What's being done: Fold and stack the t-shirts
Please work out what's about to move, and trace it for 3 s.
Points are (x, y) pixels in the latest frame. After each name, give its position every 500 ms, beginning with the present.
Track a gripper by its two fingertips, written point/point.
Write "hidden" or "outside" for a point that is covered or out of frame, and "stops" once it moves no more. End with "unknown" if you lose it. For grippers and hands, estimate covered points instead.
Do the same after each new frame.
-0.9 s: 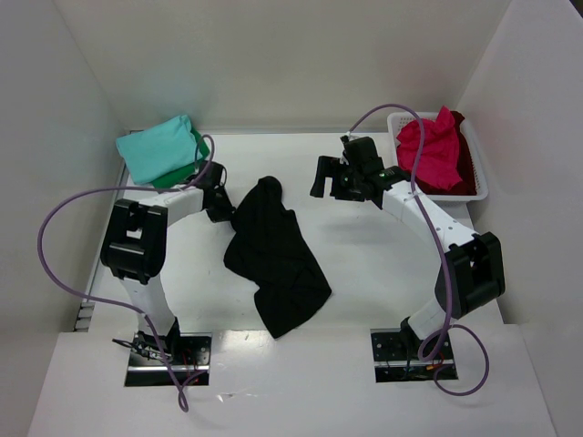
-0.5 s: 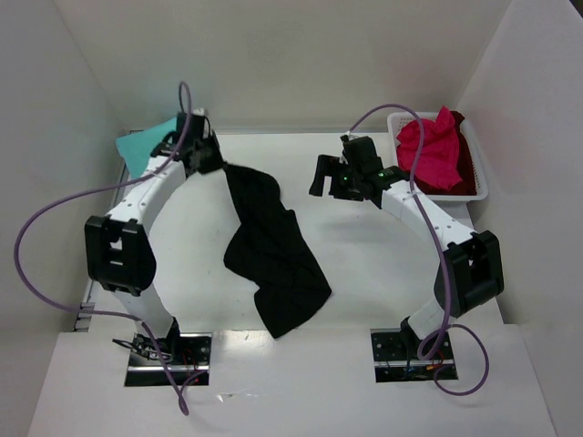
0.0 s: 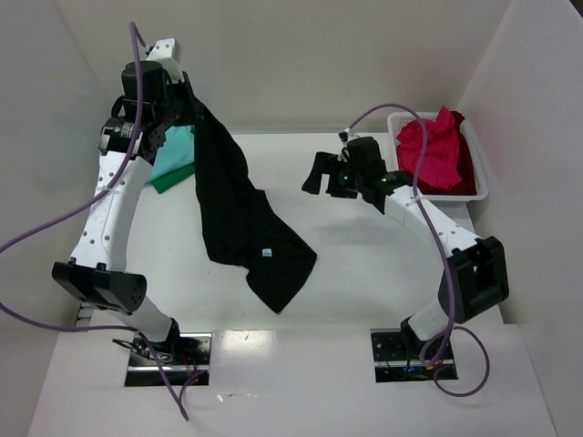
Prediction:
robot's left gripper: (202, 104)/(202, 104) (197, 110)/(197, 110) (197, 123)/(197, 123) stops
robot's right gripper: (303, 188)/(328, 191) (278, 221)/(302, 221) (265, 216)/(284, 215) (263, 209)/(281, 209) (264, 217)/(279, 217) stops

